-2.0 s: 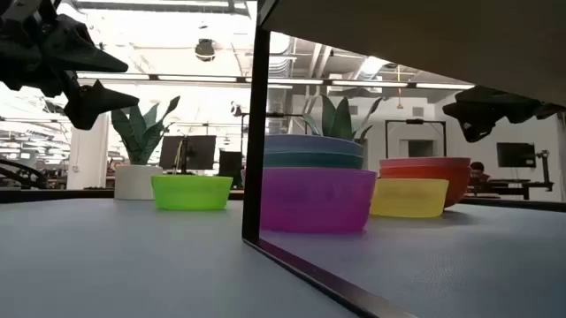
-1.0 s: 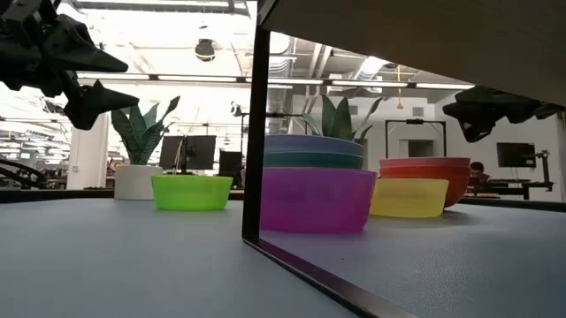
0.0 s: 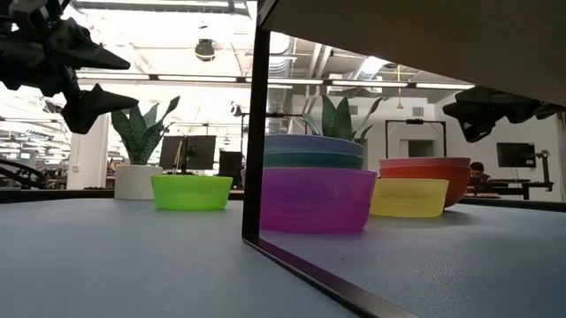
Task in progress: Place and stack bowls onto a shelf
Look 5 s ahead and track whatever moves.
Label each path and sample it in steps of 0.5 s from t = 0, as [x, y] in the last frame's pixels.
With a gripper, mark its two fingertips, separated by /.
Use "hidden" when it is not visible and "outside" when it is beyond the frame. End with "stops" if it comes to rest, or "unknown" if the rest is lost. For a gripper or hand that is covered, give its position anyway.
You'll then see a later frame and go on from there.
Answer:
robot's left gripper: [136, 100]/[130, 67] [142, 80]/[138, 43] [140, 38]/outside outside outside outside outside [178, 27]/[190, 7] [179, 111]/[171, 103] [186, 124]/[182, 113] [173, 78]/[181, 56]
robot's right gripper: [443, 104]/[430, 116] [443, 104]/[430, 116] [436, 98]/[425, 111] outside outside outside/[419, 3] outside [384, 12]/[389, 20] [386, 29]/[392, 36] [365, 43]/[369, 48] [276, 76]/[283, 81]

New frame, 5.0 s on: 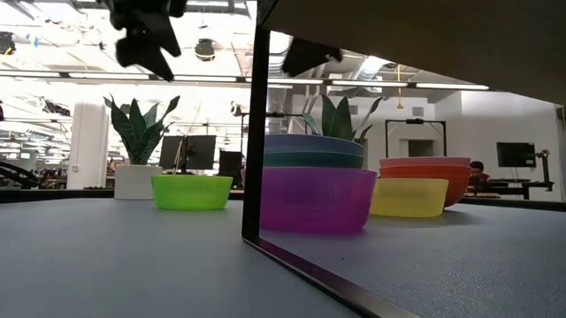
green plastic bowl: [192, 192] [192, 192] [192, 192] [202, 192] [241, 126] hidden hidden hidden hidden hidden hidden
robot's left gripper: [173, 78]/[181, 56] [160, 63]/[171, 41] [160, 65]/[171, 44] [158, 67]/[169, 48] [157, 66]/[168, 46] [158, 65]/[169, 48] [157, 66]/[171, 47] [157, 64]/[166, 43] [157, 62]/[162, 41] [158, 63]/[164, 43] [158, 65]/[168, 46]
robot's right gripper: [276, 76]/[283, 81] [208, 125]/[218, 129] [203, 174]/[218, 175] [221, 192]/[225, 192] [243, 133]/[244, 133] [322, 34]/[322, 35] outside outside outside outside outside

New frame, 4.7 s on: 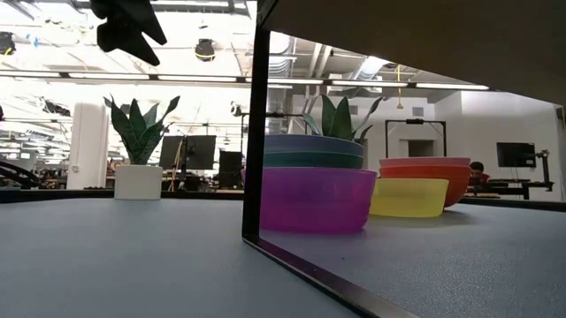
robot's right gripper: outside outside outside outside outside outside [326, 36]/[346, 56] [338, 103]/[359, 122] [324, 133]/[346, 152] [332, 159]/[355, 173] [332, 186]/[355, 197]

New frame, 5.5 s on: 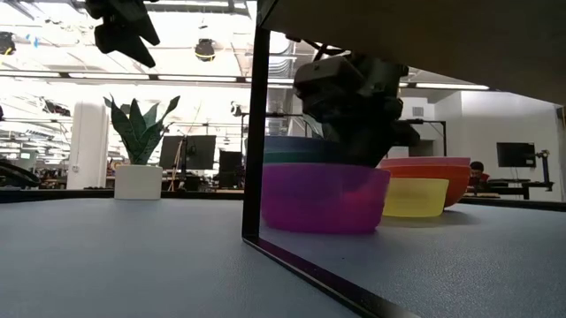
purple plastic bowl: [321, 197] [311, 135] [302, 66] [296, 21] hidden hidden hidden hidden hidden hidden hidden
robot's left gripper: [154, 65]/[159, 45] [155, 65]/[160, 45] [155, 65]/[161, 45] [156, 65]/[162, 46] [157, 64]/[166, 44] [158, 63]/[167, 42] [163, 61]/[169, 40] [163, 61]/[170, 40] [166, 54]/[170, 31] stops
robot's right gripper: [345, 187]/[347, 188] [342, 145]/[344, 146] [321, 95]/[323, 97] [314, 10]/[315, 12] outside outside outside outside outside outside outside

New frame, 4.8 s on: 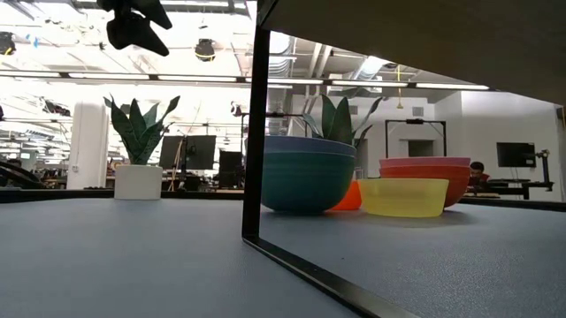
robot's left gripper: [168, 53]/[172, 29] [169, 50]/[173, 24] [175, 44]/[177, 16] [177, 41]/[179, 12] [176, 41]/[179, 11] [176, 43]/[181, 13] [176, 44]/[182, 15] stops
robot's right gripper: outside outside outside outside [382, 33]/[397, 42] [433, 106]/[454, 110] [420, 135]/[442, 140] [412, 165]/[434, 168] [415, 175]/[436, 176] [418, 188]/[437, 189] [424, 188]/[427, 188]

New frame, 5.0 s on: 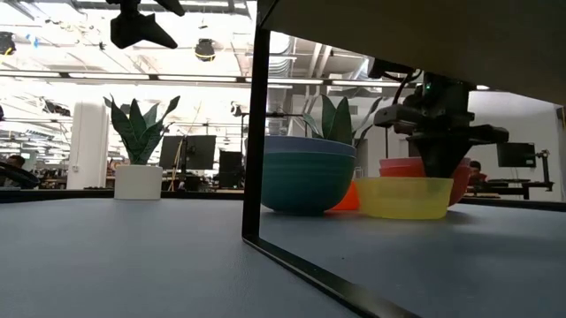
yellow plastic bowl: [403, 197] [395, 139] hidden hidden hidden hidden hidden hidden hidden hidden hidden
robot's left gripper: [176, 46]/[184, 18] [176, 47]/[185, 19] [176, 47]/[185, 19] [173, 45]/[181, 14] [174, 45]/[181, 14] [173, 46]/[180, 16] [173, 48]/[180, 19] [173, 48]/[180, 19] [173, 48]/[180, 19] [173, 48]/[181, 20] [167, 56]/[177, 31]
robot's right gripper: [424, 188]/[427, 188] [415, 148]/[418, 149] [386, 51]/[387, 53] outside outside outside outside outside outside outside [370, 80]/[364, 79]

